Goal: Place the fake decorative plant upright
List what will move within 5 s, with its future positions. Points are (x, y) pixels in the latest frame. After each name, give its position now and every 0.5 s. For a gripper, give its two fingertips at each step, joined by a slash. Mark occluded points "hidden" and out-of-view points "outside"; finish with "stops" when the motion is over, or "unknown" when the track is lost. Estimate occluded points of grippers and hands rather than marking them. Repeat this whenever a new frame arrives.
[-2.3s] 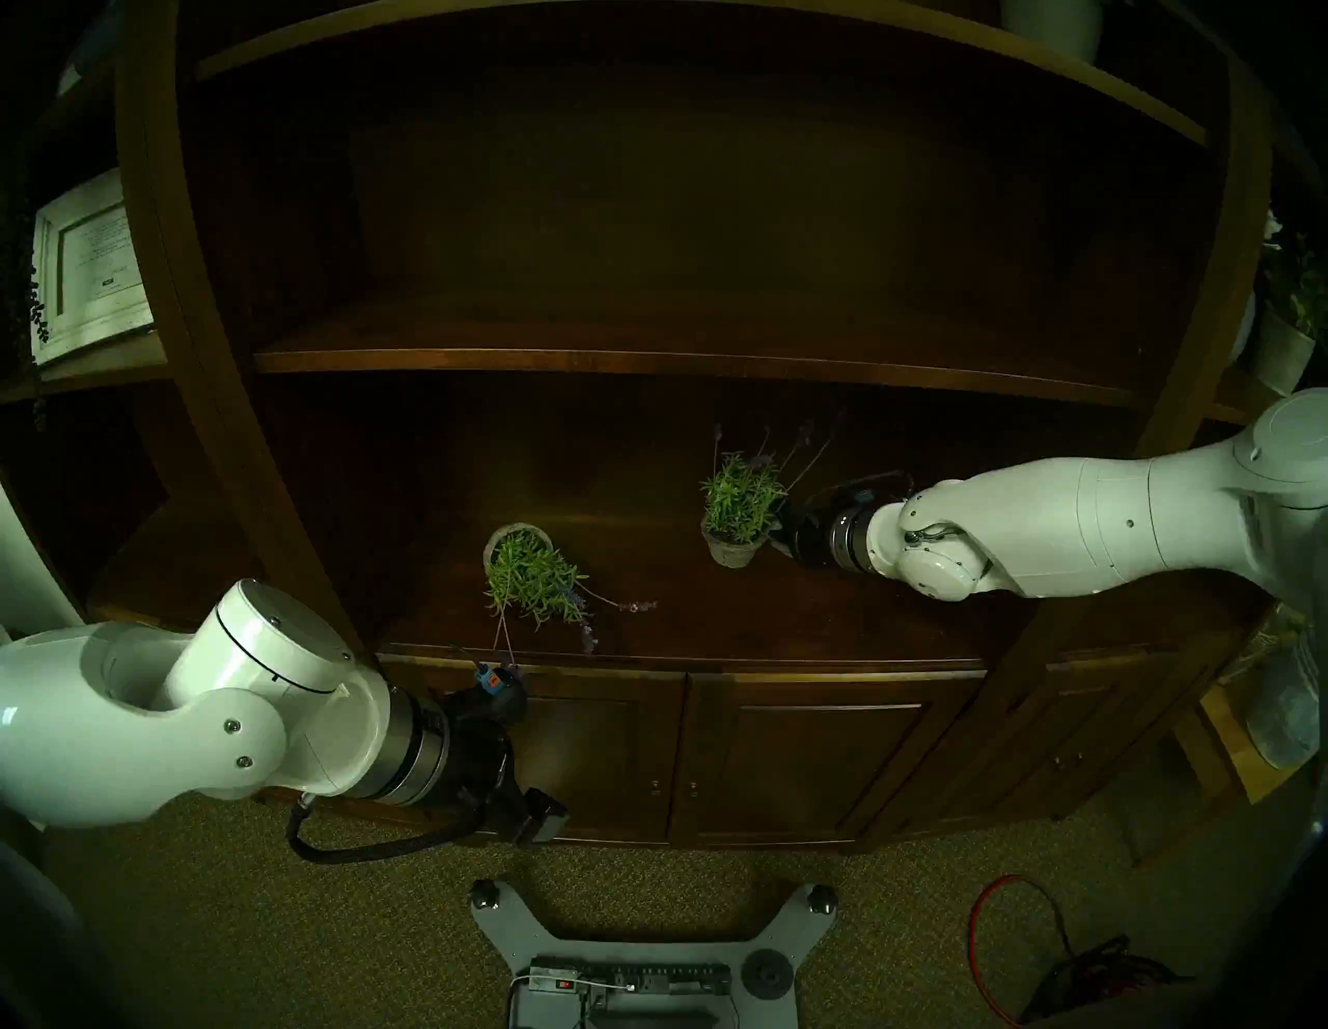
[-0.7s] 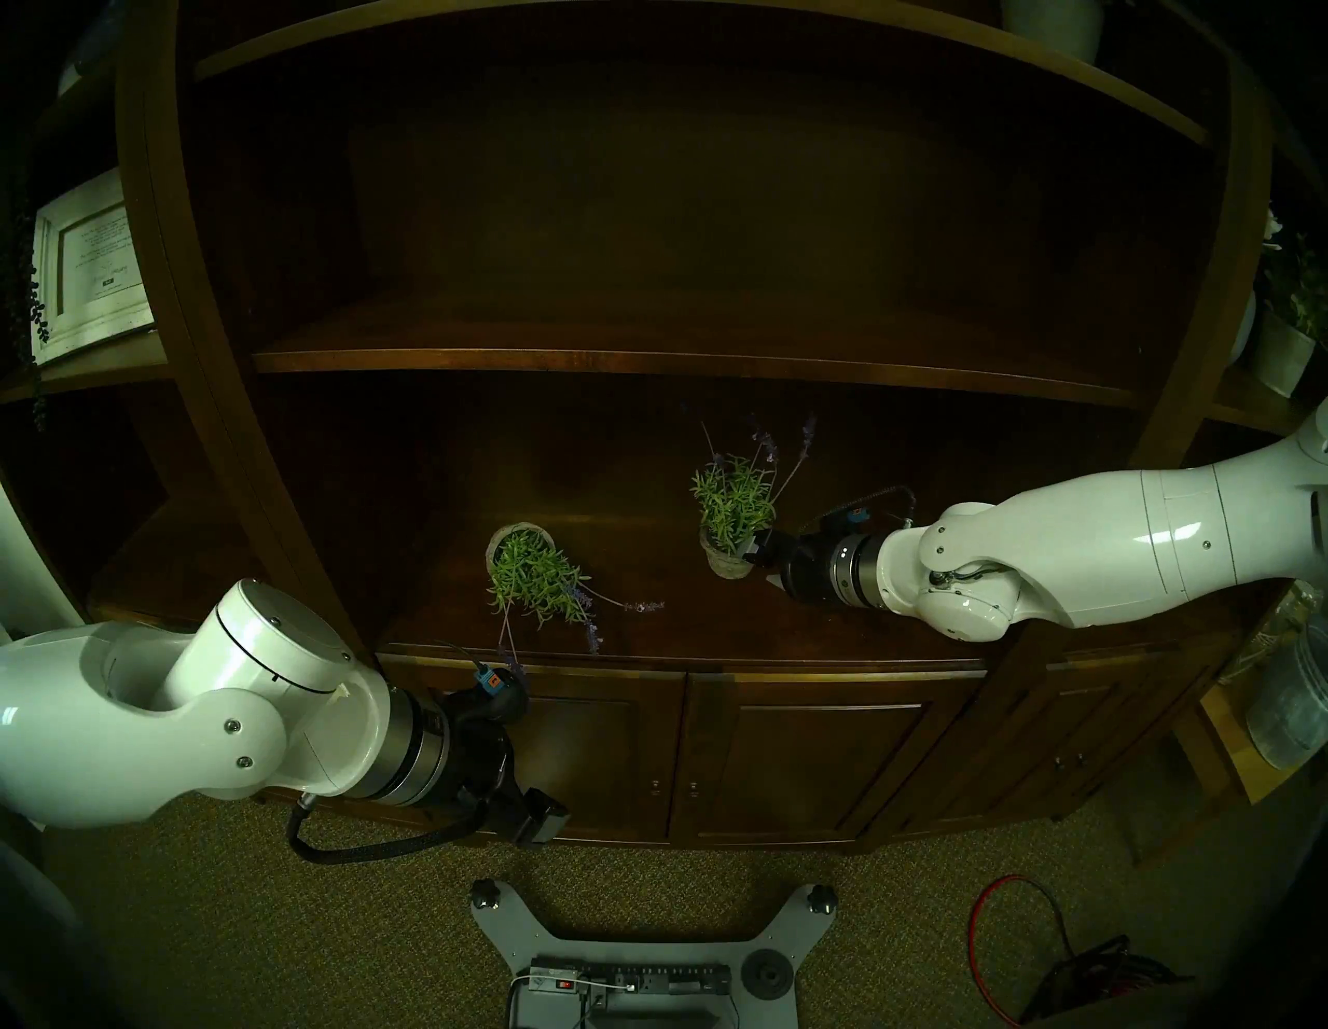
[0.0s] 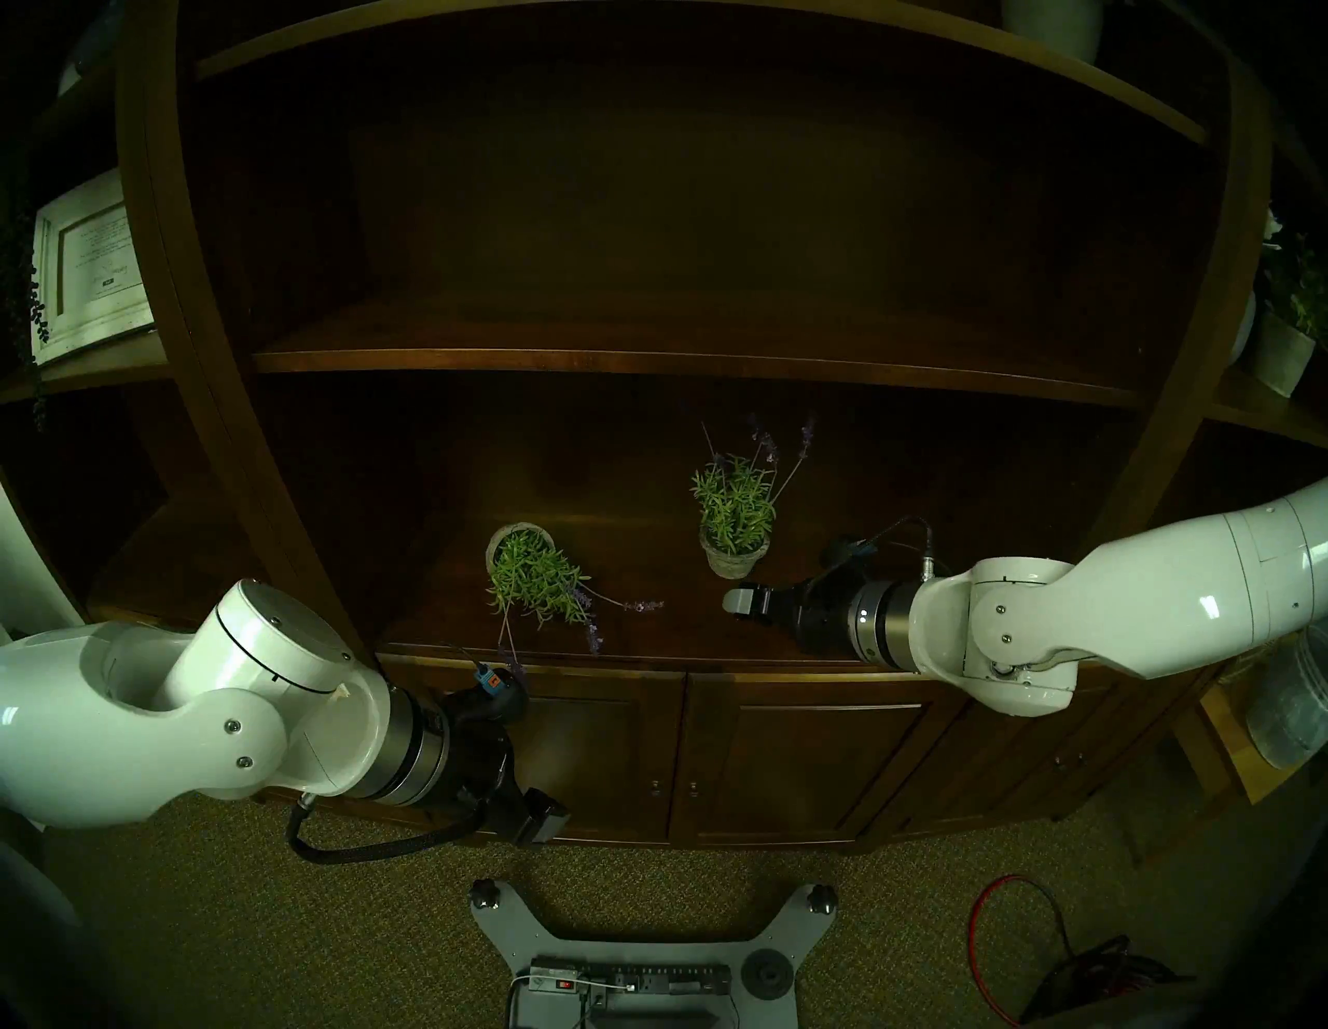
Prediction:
robot's right gripper: (787, 620)/(752, 610) (793, 628)/(739, 644) (812, 612)/(757, 649) (814, 618)/(760, 659) (822, 626)/(769, 665) stops

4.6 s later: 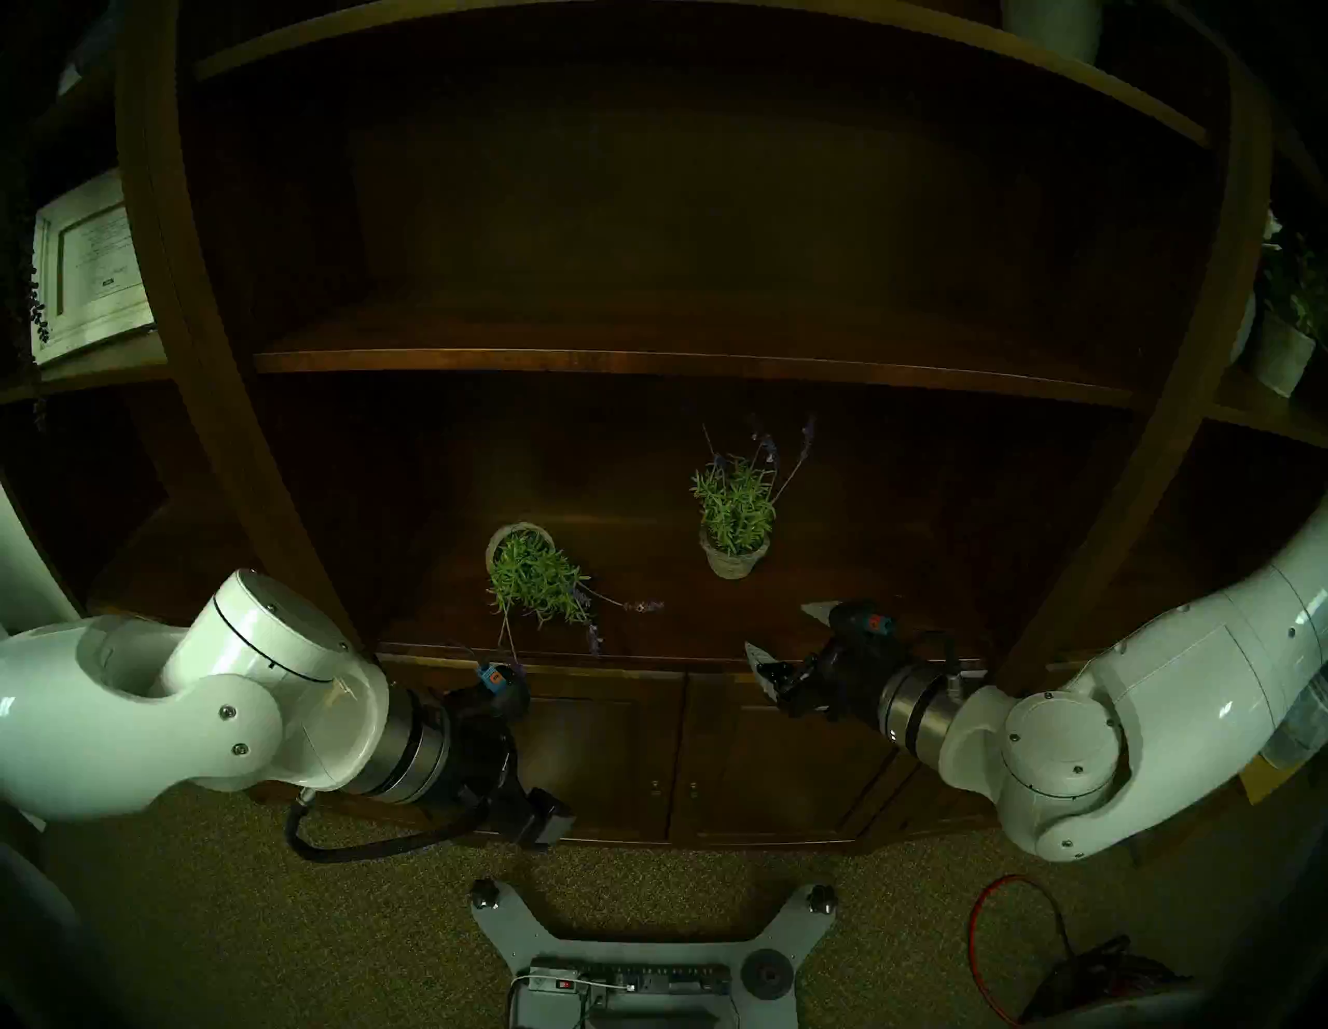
robot's left gripper: (501, 752)/(550, 803) (505, 718)/(556, 761) (499, 656)/(551, 687) (475, 602)/(530, 626) (460, 558)/(514, 579) (442, 538)/(492, 561) (445, 537)/(492, 563) (448, 539)/(494, 566) (446, 527)/(491, 554) stops

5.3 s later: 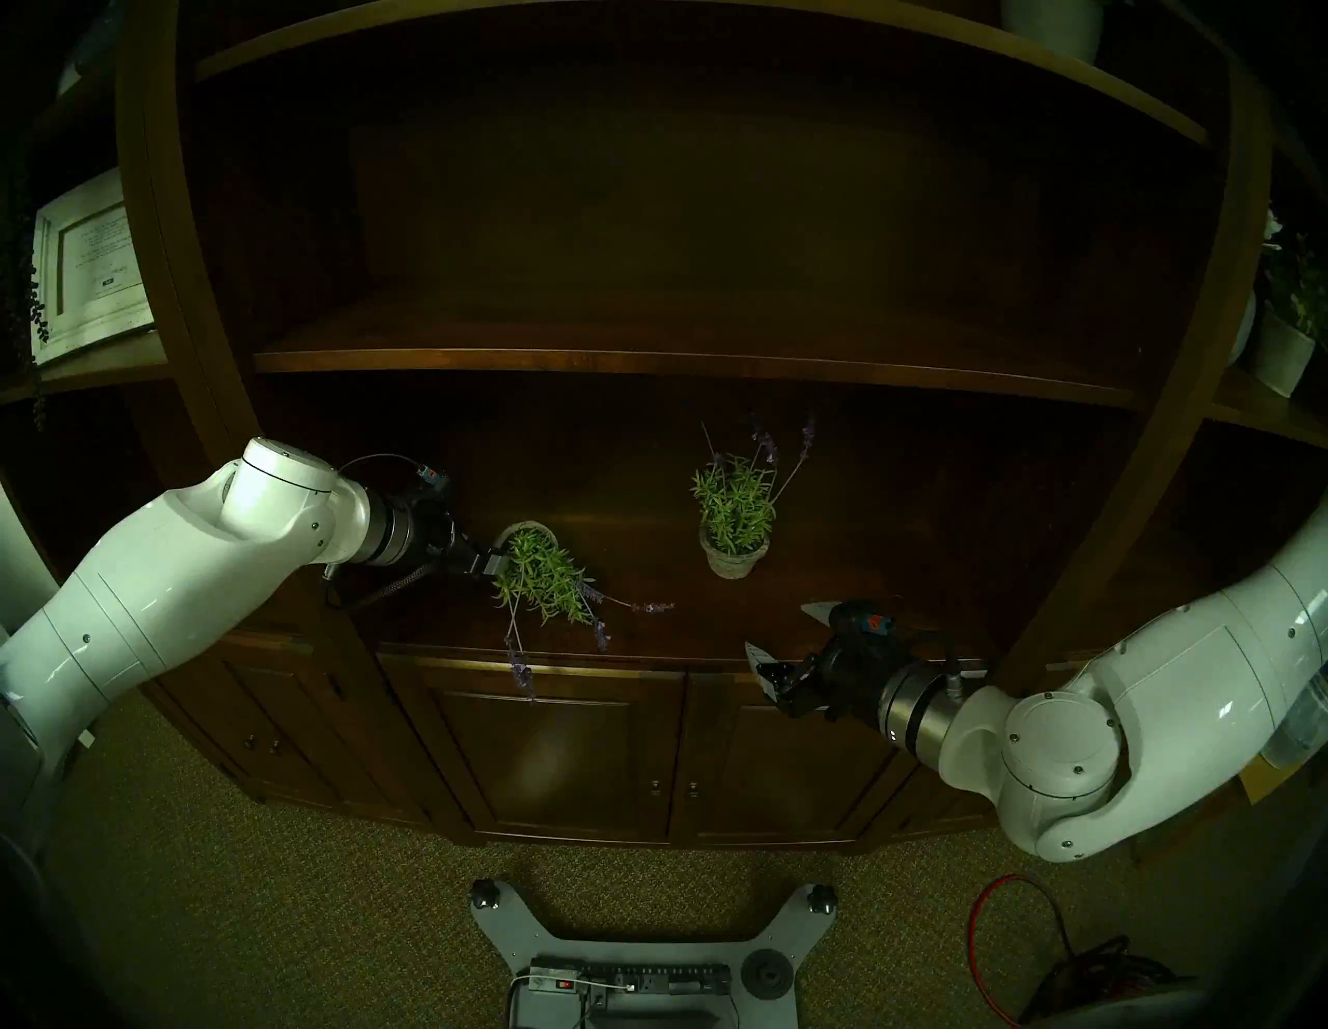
potted artificial lavender: (542, 573) (547, 571) (546, 567) (546, 565) (544, 561) (547, 560) (557, 555) (562, 553) (562, 554) (573, 548) (578, 546)
robot's left gripper: (451, 531)/(493, 554) (462, 527)/(504, 549) (468, 523)/(510, 543) (475, 521)/(516, 541) (485, 525)/(522, 544) (493, 529)/(513, 540) (496, 541)/(507, 546) (496, 552)/(503, 556) (494, 553)/(506, 559) (502, 544)/(513, 550) (508, 543)/(521, 550)

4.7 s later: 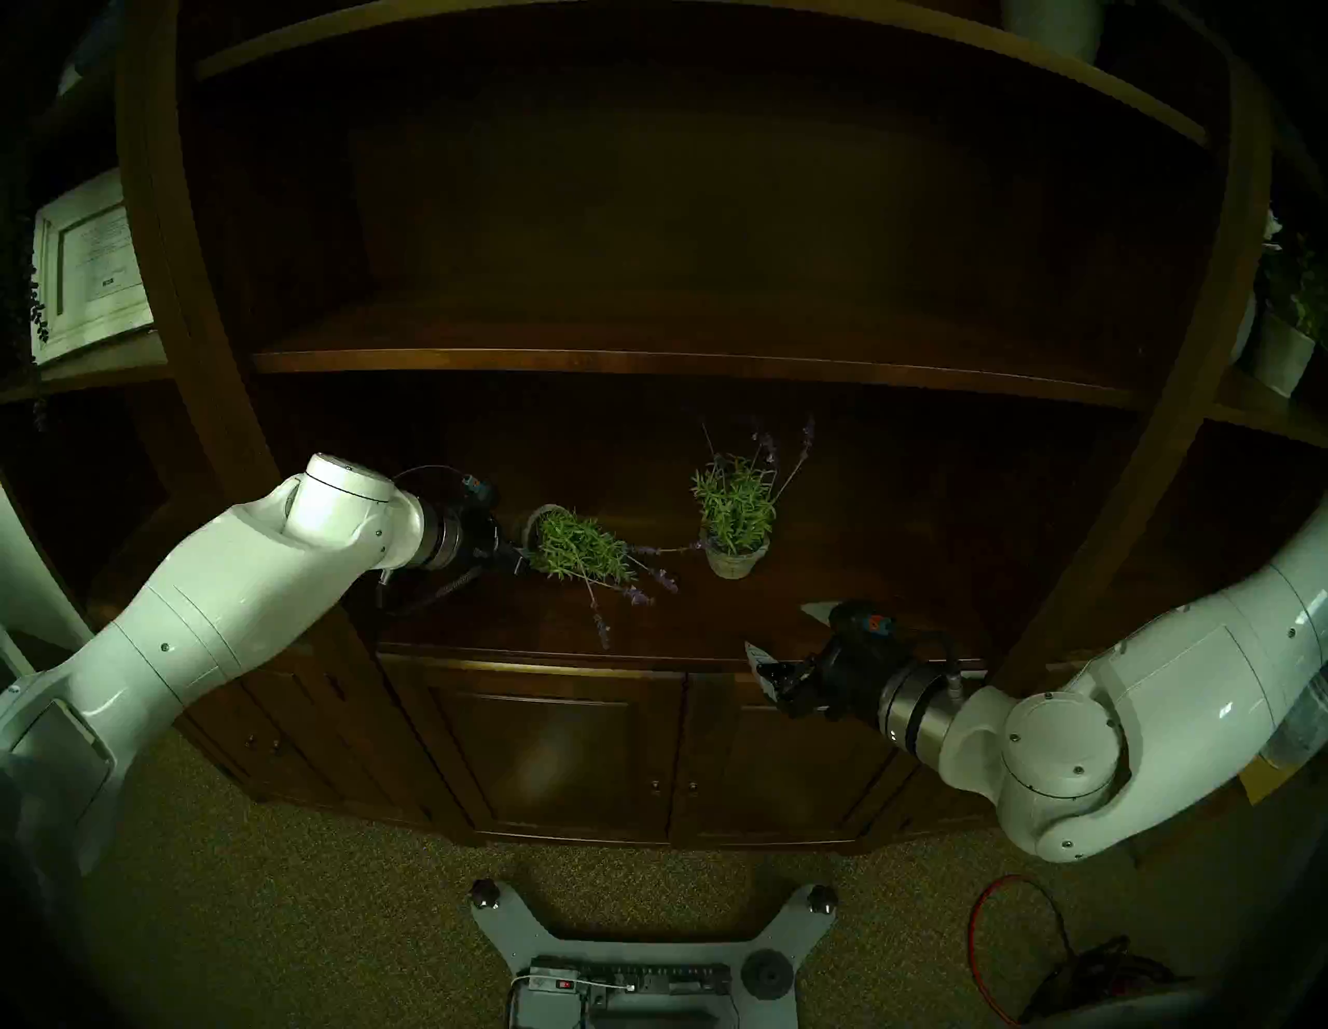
potted artificial lavender: (577, 546) (579, 546) (580, 546) (595, 556) (614, 570) (612, 565) (610, 560) (606, 554) (593, 552) stops
robot's left gripper: (505, 543)/(518, 550) (505, 540)/(527, 550) (512, 538)/(527, 544) (531, 542)/(533, 542) (548, 548)/(550, 549) (552, 552)/(554, 552) (543, 544)/(545, 544) (534, 540)/(536, 540) (518, 542)/(519, 541) (510, 549)/(512, 548) (509, 551)/(511, 550)

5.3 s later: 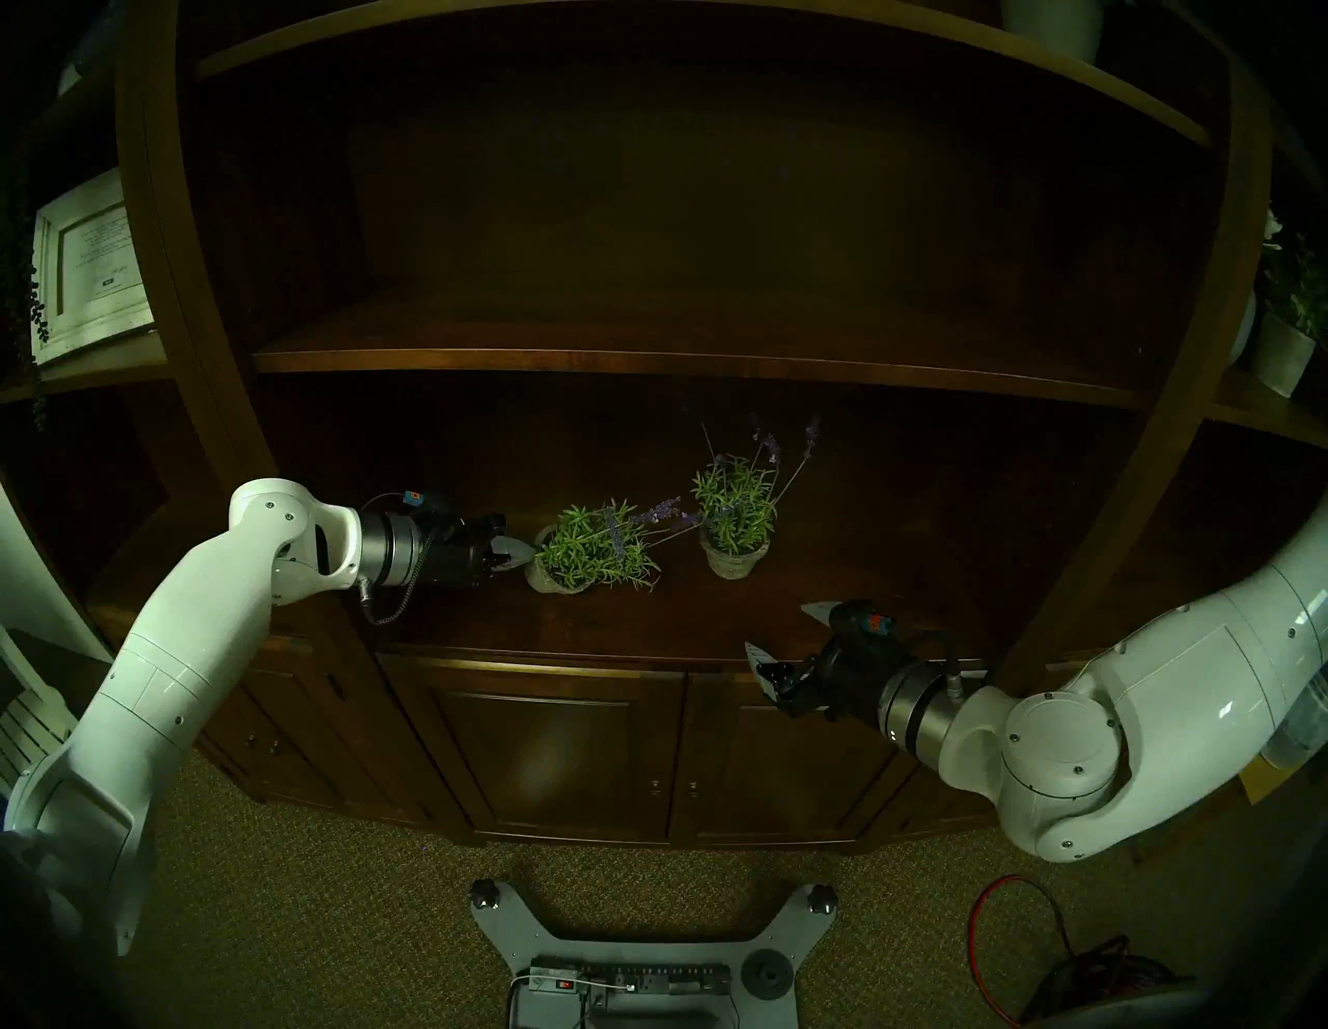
potted artificial lavender: (587, 548) (587, 546) (579, 542) (560, 537) (547, 533) (537, 531) stops
robot's left gripper: (509, 552)/(510, 551) (509, 554)/(510, 553) (502, 554)/(503, 553) (488, 564)/(489, 563) (482, 567)/(483, 565) (477, 572)/(478, 571) (479, 572)/(480, 570) (478, 578)/(485, 568) stops

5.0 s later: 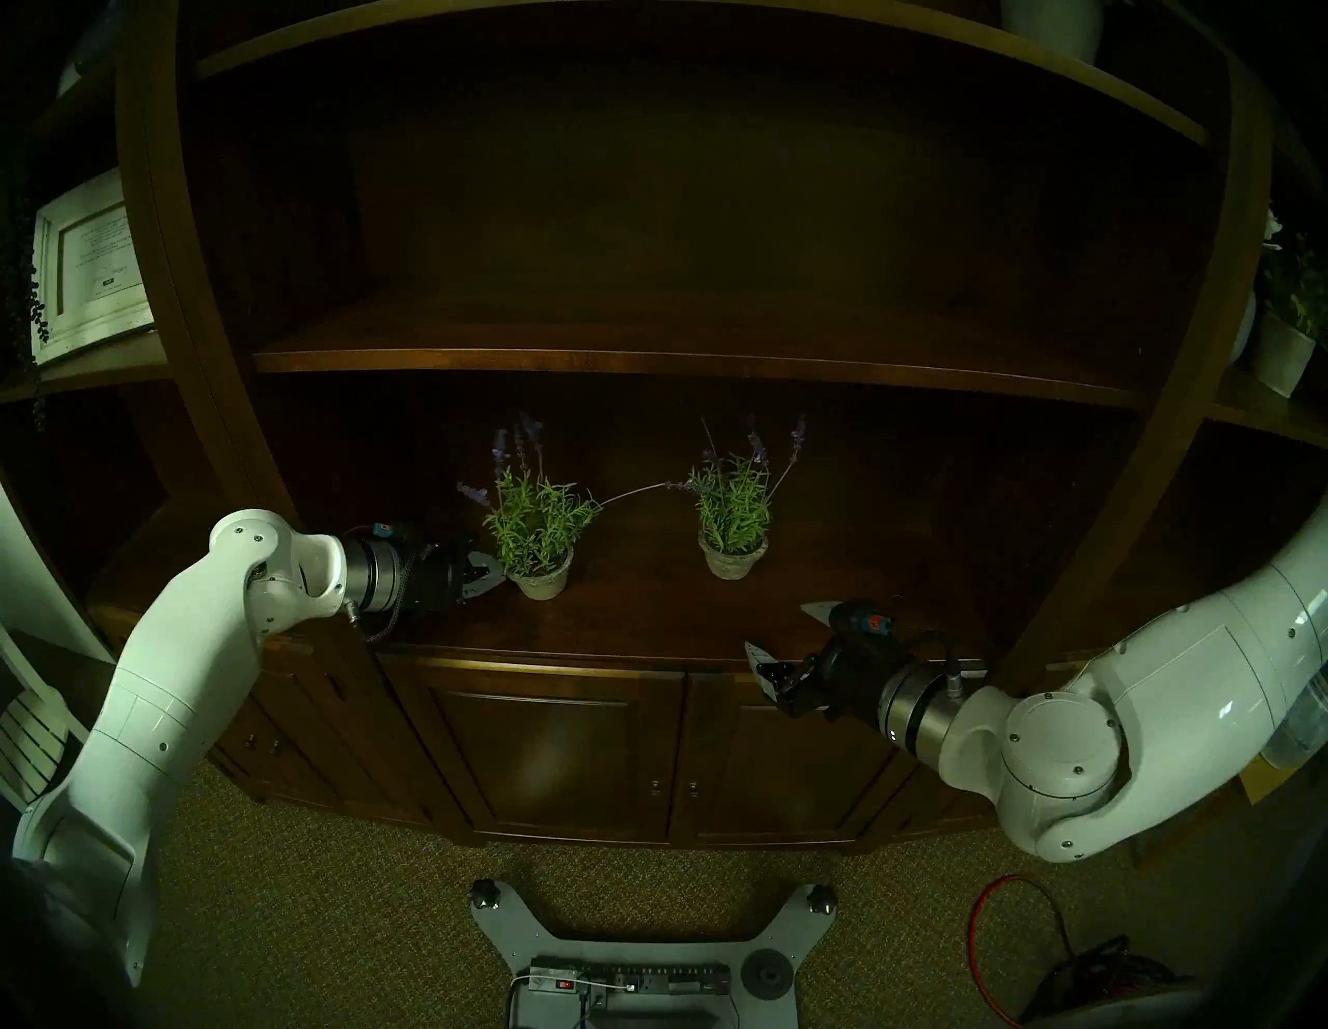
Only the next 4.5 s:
robot's left gripper: (476, 582)/(488, 566) (480, 573)/(482, 572) (479, 580)/(480, 578) (476, 582)/(477, 581) (480, 573)/(481, 571) (485, 570)/(487, 569) (505, 577)/(507, 576) (523, 609)/(525, 608) (552, 673)/(554, 672) (531, 693)/(534, 694)

